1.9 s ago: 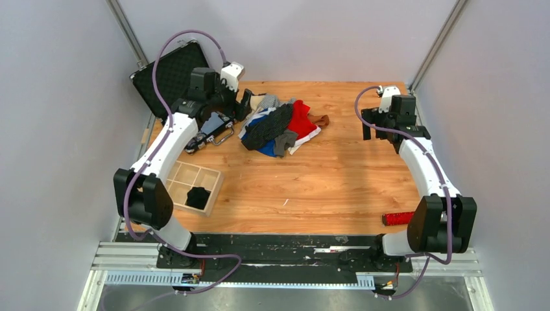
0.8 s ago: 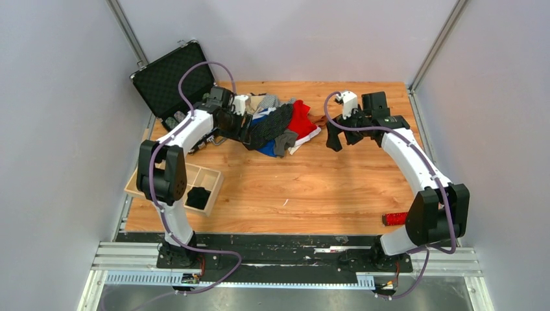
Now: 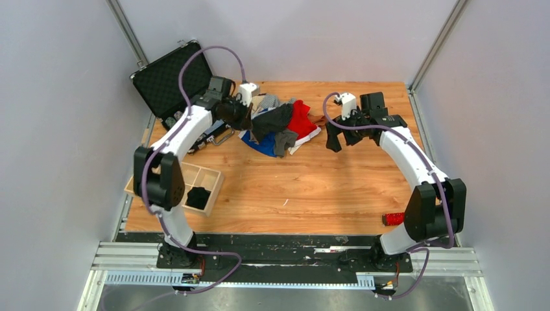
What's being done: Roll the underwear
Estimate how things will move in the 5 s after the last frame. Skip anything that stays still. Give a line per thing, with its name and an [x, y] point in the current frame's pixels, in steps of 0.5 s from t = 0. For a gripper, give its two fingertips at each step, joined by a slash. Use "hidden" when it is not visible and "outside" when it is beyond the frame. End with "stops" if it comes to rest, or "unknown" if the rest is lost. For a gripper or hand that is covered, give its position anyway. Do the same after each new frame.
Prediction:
black pinstriped underwear: [272, 123] [281, 96] [286, 120] [255, 168] [281, 186] [285, 189] [285, 189] [286, 190] [284, 188] [274, 180] [274, 180]
robot's left gripper: [253, 128]/[253, 128] [265, 75]/[265, 75] [277, 102]/[277, 102] [252, 147]/[252, 147] [272, 134]/[284, 138] [266, 151]/[271, 152] [266, 160]/[272, 160] [280, 163]/[281, 163] [271, 155]/[271, 155] [262, 150]/[262, 150] [262, 152]/[262, 152]
robot's right gripper: [327, 146]/[347, 135] [318, 124]/[334, 112] [314, 135]/[326, 120] [320, 141]/[333, 128] [327, 146]/[343, 138] [305, 163]/[314, 157] [286, 163]/[294, 156] [287, 165]/[295, 157] [296, 160]/[297, 159] [314, 165]/[316, 163] [281, 165]/[289, 157]

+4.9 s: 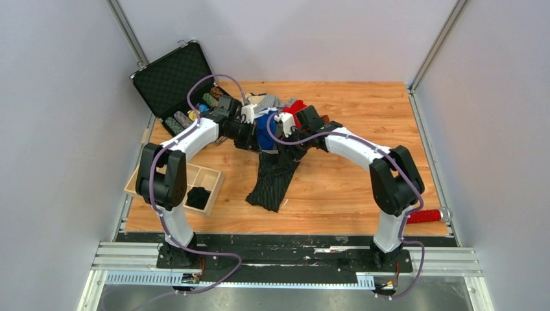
black pinstriped underwear: [274, 180] [274, 180] [275, 181] [280, 182] [281, 182] [281, 182] [284, 182] [292, 176] [290, 161] [290, 169] [291, 170]
robot's left gripper: [262, 152]/[262, 152] [262, 152]/[262, 152] [261, 152]/[261, 152] [261, 154]/[261, 154] [259, 153]/[259, 153] [260, 153]/[260, 153] [260, 153]/[260, 153] [256, 141]/[256, 141] [243, 139]/[243, 139] stops
robot's right gripper: [280, 163]/[289, 155] [285, 164]/[290, 157] [287, 161]/[288, 160] [326, 180]/[329, 170] [311, 169]/[324, 165] [307, 191]/[317, 191] [313, 190]/[314, 190] [334, 165]/[334, 164] [336, 143]/[336, 141] [340, 151]/[341, 150] [345, 155]/[346, 154]

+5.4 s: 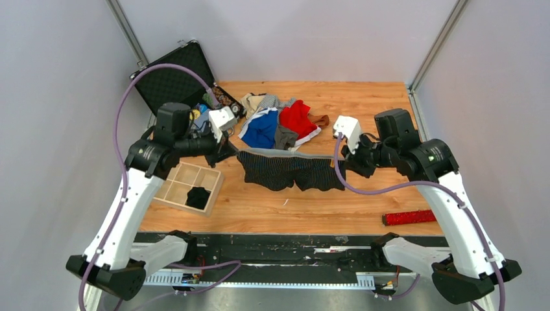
black pinstriped underwear: [291, 170] [293, 203] [299, 194] [300, 189] [300, 189] [300, 189] [300, 189] [300, 189] [298, 190] [292, 193] [300, 194]
robot's left gripper: [240, 152]/[240, 152] [250, 160]/[250, 160] [257, 162]/[257, 162] [258, 156]/[258, 156] [259, 157]/[259, 157] [259, 158]/[259, 158] [258, 159]/[258, 159] [257, 158]/[257, 158] [256, 158]/[256, 158] [262, 144]/[262, 144] [288, 141]/[288, 141]
robot's right gripper: [344, 166]/[345, 165] [341, 177]/[342, 176] [334, 168]/[334, 167] [332, 155]/[338, 149] [281, 169]/[282, 158] [251, 209]/[249, 200] [250, 216]/[246, 206] [252, 215]/[249, 207] [247, 208]/[246, 207] [246, 198]/[246, 197] [277, 198]/[276, 197]

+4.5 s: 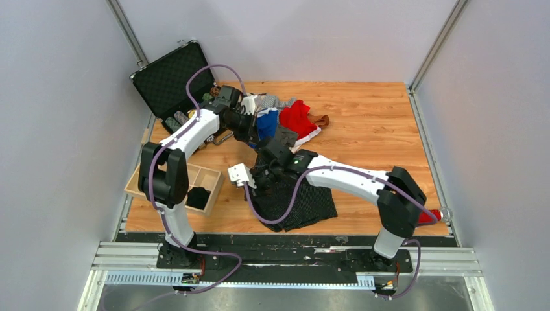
black pinstriped underwear: [292, 193] [300, 194] [305, 192] [306, 192] stops
robot's left gripper: [261, 144]/[261, 144] [288, 141]/[288, 141] [305, 144]/[305, 144] [312, 148]/[312, 148] [312, 148]/[312, 148] [314, 151]/[314, 151] [318, 151]/[318, 151] [321, 155]/[321, 155] [318, 138]/[331, 143] [283, 171]/[285, 173] [285, 199]/[285, 201]
robot's right gripper: [246, 198]/[246, 197] [276, 198]/[276, 197] [296, 201]/[296, 200] [304, 204]/[304, 203] [310, 207]/[310, 206] [315, 209]/[315, 208] [322, 209]/[322, 208] [323, 211]/[323, 210] [332, 190]/[341, 177] [331, 158]/[336, 155] [321, 152]/[322, 151]

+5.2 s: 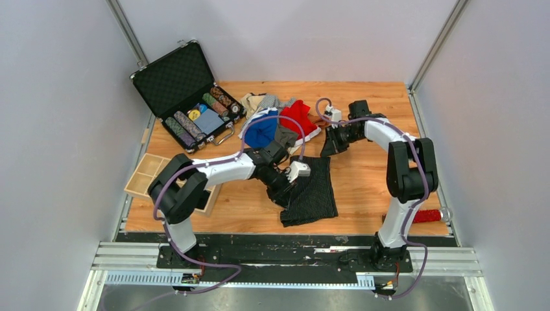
black pinstriped underwear: [309, 192] [307, 189] [300, 183] [298, 181] [298, 181] [297, 178] [297, 175] [297, 175] [297, 176] [300, 177] [303, 178]
robot's left gripper: [288, 208]/[288, 209] [288, 206]/[289, 208] [271, 168]/[269, 179] [271, 170]/[275, 179] [272, 193]/[278, 198] [268, 180]/[273, 186] [256, 168]/[257, 179] [271, 177]/[278, 185] [276, 192]/[281, 199] [280, 196]/[282, 199] [275, 188]/[276, 194]
robot's right gripper: [321, 155]/[322, 155] [325, 161]/[326, 160] [334, 169]/[339, 168] [322, 149]/[325, 147] [315, 154]/[317, 152] [326, 156]/[328, 155] [329, 160]/[337, 155] [315, 150]/[326, 145] [316, 153]/[322, 150] [322, 157]/[323, 157] [332, 166]/[336, 166]

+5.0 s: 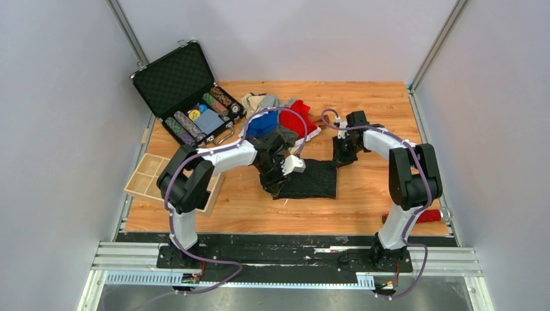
robot's left gripper: [275, 190]/[276, 195] [269, 173]/[266, 188] [277, 191]/[272, 202] [278, 194]/[274, 202] [277, 192]/[273, 202] [277, 189]/[274, 200] [280, 193]/[278, 201] [278, 199]/[278, 199] [278, 199]/[278, 199] [278, 198]/[278, 198] [276, 195]/[276, 195]
robot's right gripper: [333, 166]/[335, 166] [333, 159]/[344, 155] [331, 198]/[333, 186] [329, 197]/[331, 184] [329, 196]/[331, 183] [328, 194]/[330, 181] [330, 191]/[332, 179] [330, 203]/[330, 190] [329, 205]/[328, 195] [330, 198]/[329, 191] [329, 189]/[329, 188]

